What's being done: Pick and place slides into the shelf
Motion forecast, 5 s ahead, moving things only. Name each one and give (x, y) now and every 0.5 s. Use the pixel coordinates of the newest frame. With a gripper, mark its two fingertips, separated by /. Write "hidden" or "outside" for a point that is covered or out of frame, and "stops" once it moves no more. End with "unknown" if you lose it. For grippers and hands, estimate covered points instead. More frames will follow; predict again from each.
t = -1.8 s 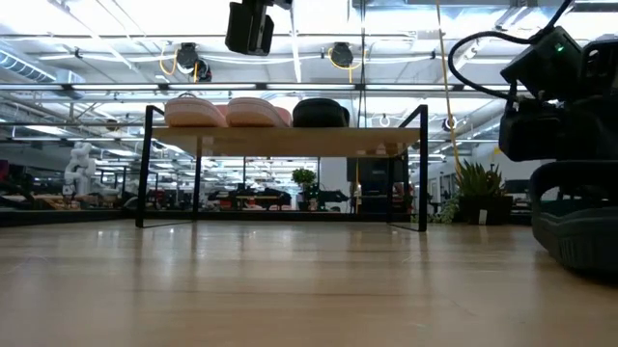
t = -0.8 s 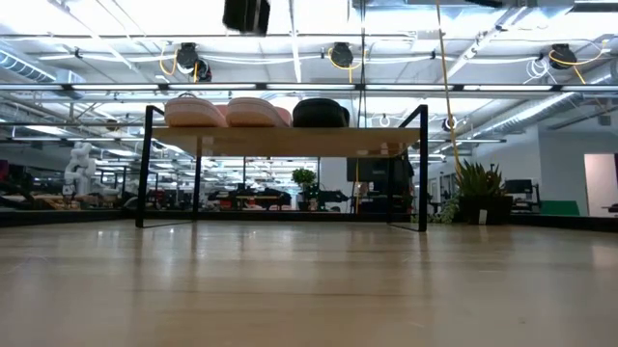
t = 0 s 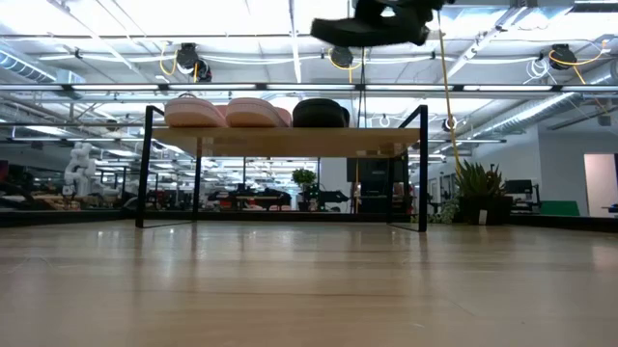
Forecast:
robot's right gripper: (397, 7)/(397, 7) outside outside outside outside outside outside outside outside outside outside

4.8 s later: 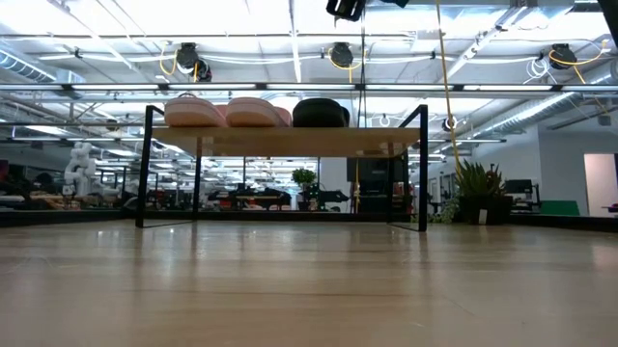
black slide sandal: hidden hidden hidden hidden hidden hidden hidden hidden (386, 10) (384, 32) (379, 68)
robot's left gripper: outside outside outside outside outside outside outside outside (359, 0)/(359, 0) (356, 42)/(356, 42) (351, 81)/(351, 81)
robot's right gripper: outside outside outside outside outside outside (360, 2)/(358, 14) outside stops

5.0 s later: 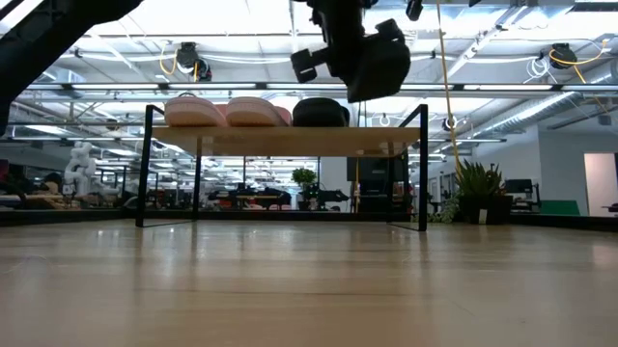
black slide sandal: (379, 68) (378, 85) (378, 95) (374, 98) (368, 100) (369, 100) (373, 98) (372, 98) (376, 98) (378, 101) (379, 104)
black slide sandal: (321, 113) (321, 113) (318, 113) (314, 114) (308, 114) (310, 114) (315, 113) (315, 113) (319, 112) stops
robot's left gripper: (351, 81)/(351, 81) (350, 97)/(350, 97) (351, 113)/(351, 113) (346, 114)/(346, 114) (343, 112)/(343, 112) (341, 110)/(341, 110) (350, 109)/(350, 109) (351, 114)/(351, 114) (354, 118)/(354, 118) (356, 122)/(363, 121) (355, 121)/(373, 118)

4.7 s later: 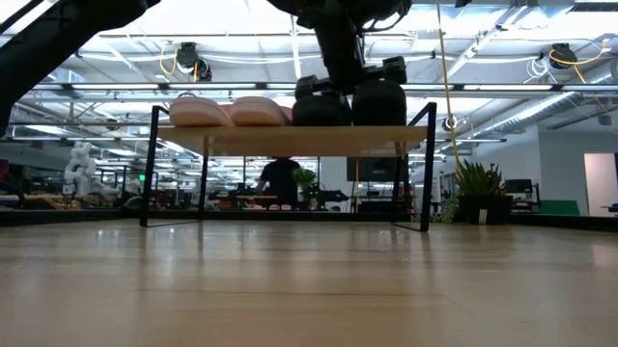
black slide sandal: (379, 103) (379, 105) (379, 107) (384, 108) (390, 110) (392, 111) (393, 111) (395, 109) (399, 106) stops
wooden shelf with black frame: (291, 149) (291, 150) (292, 150) (296, 151) (301, 151) stops
pink slide sandal: (202, 113) (202, 113) (203, 113) (209, 113) (214, 114) (215, 114) (215, 114) (214, 113) stops
pink slide sandal: (262, 112) (262, 112) (263, 113) (268, 113) (273, 113) (274, 113) (274, 113) (273, 112) stops
robot's left gripper: (353, 123)/(366, 121) (355, 121)/(373, 118) (353, 112)/(371, 109) (356, 123)/(375, 119) (363, 123)/(384, 117) (363, 123)/(399, 112) (365, 120)/(401, 109) (367, 118)/(404, 106) (366, 104)/(404, 93) (364, 104)/(402, 93) (356, 90)/(393, 80)

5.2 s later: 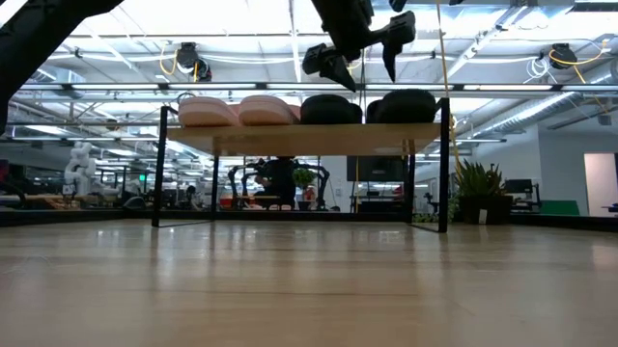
robot's left gripper: (357, 89)/(394, 78) (316, 35)/(350, 29) (225, 1)/outside outside outside outside outside (153, 33)/(153, 33) (151, 48)/(151, 48) (140, 56)/(140, 56) (140, 57)/(140, 57)
robot's right gripper: outside outside outside outside outside outside outside outside (442, 12)/(442, 12) outside (469, 32)/(469, 32)

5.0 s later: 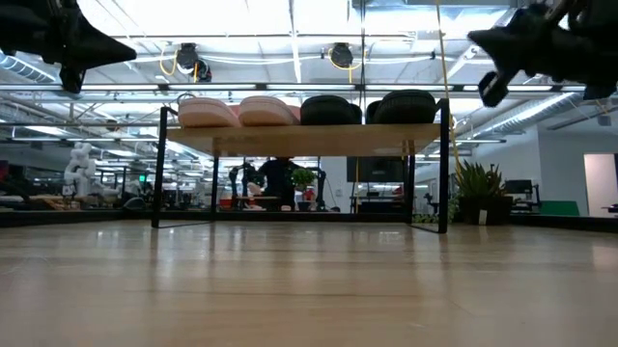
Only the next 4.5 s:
robot's left gripper: (140, 57)/(140, 57) (138, 69)/(138, 69) (131, 87)/(131, 87) (139, 101)/(139, 101) (147, 108)/(147, 108) (147, 110)/(147, 110) stops
robot's right gripper: (469, 32)/(469, 32) (449, 83)/(449, 83) (459, 84)/(459, 84) (458, 95)/(458, 95) (466, 76)/(466, 76) (479, 92)/(479, 92) (471, 104)/(471, 104) stops

